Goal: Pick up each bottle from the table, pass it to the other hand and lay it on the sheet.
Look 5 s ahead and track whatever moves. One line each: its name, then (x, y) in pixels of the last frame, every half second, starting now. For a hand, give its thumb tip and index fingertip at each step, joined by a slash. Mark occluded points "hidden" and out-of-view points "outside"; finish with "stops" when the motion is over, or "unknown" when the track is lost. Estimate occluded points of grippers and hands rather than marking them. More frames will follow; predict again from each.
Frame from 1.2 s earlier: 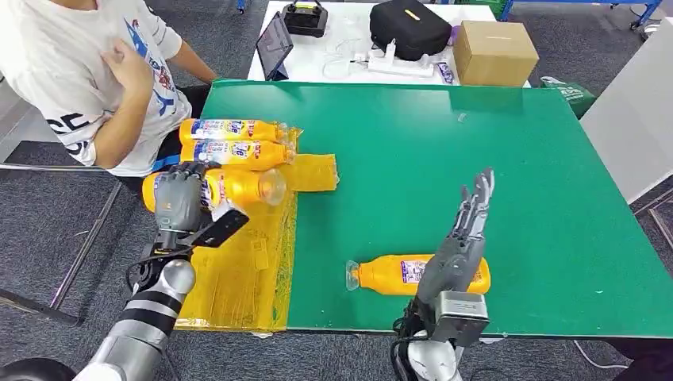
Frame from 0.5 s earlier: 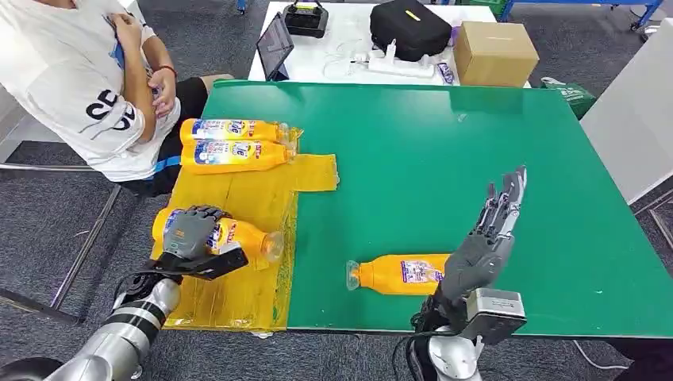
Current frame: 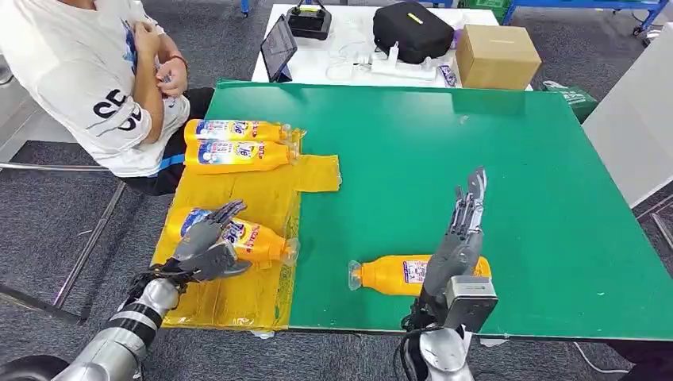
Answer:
orange detergent bottle: (229, 235) (237, 239) (237, 239) (236, 227) (233, 196) (232, 183) stops
orange detergent bottle: (421, 275) (421, 275) (421, 275) (421, 275) (421, 275) (421, 275) (419, 269) (417, 260) (439, 231) (461, 202) (432, 199)
left robot hand: (250, 264)/(245, 204) (244, 254)/(240, 202) (203, 214)/(149, 171) (191, 198)/(113, 157) (225, 218)/(160, 170) (249, 226)/(193, 174) (260, 229)/(207, 174) (265, 233)/(214, 177) (275, 242)/(242, 192) (286, 251)/(270, 208) (294, 263)/(289, 217)
right robot hand: (459, 188)/(475, 174) (443, 196)/(455, 177) (381, 237)/(404, 193) (364, 266)/(386, 207) (414, 279)/(418, 218) (435, 293)/(429, 231) (434, 293)/(427, 237) (432, 282)/(427, 238) (439, 258)/(458, 217) (446, 233)/(489, 197) (416, 236)/(463, 195)
human hand on the left: (138, 25)/(146, 22) (142, 31)/(151, 28) (181, 142)/(188, 152) (197, 176)/(204, 191) (176, 91)/(190, 104) outside outside outside outside outside outside
human hand on the right: (158, 76)/(160, 86) (153, 89)/(158, 105) outside outside outside (144, 80)/(165, 107) (147, 86)/(168, 109) (151, 97)/(172, 113) (151, 81)/(166, 95) (151, 66)/(159, 77) (148, 64)/(151, 74)

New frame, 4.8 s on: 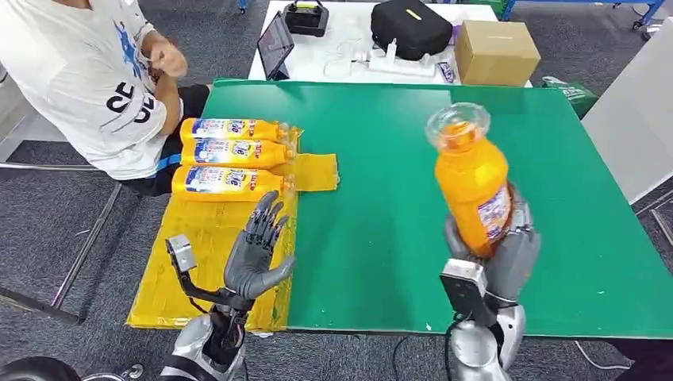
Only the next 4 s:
orange detergent bottle: (474, 184) (369, 222) (280, 256) (275, 263) (270, 262) (249, 240) (234, 229) (227, 236) (220, 244)
left robot hand: (292, 257)/(287, 217) (296, 273)/(293, 217) (296, 287)/(296, 219) (292, 282)/(293, 226) (288, 271)/(286, 228) (272, 242)/(260, 214) (260, 232)/(246, 209) (254, 251)/(250, 219) (247, 270)/(255, 229)
right robot hand: (450, 219)/(508, 184) (365, 261)/(395, 212) (294, 298)/(301, 237) (287, 302)/(295, 244) (283, 300)/(294, 243) (292, 283)/(308, 223) (325, 259)/(345, 206) (396, 227)/(415, 192) (467, 194)/(485, 178)
human hand on the right: (151, 57)/(155, 66) (142, 74)/(146, 85) (119, 53)/(116, 55) outside outside outside outside outside outside

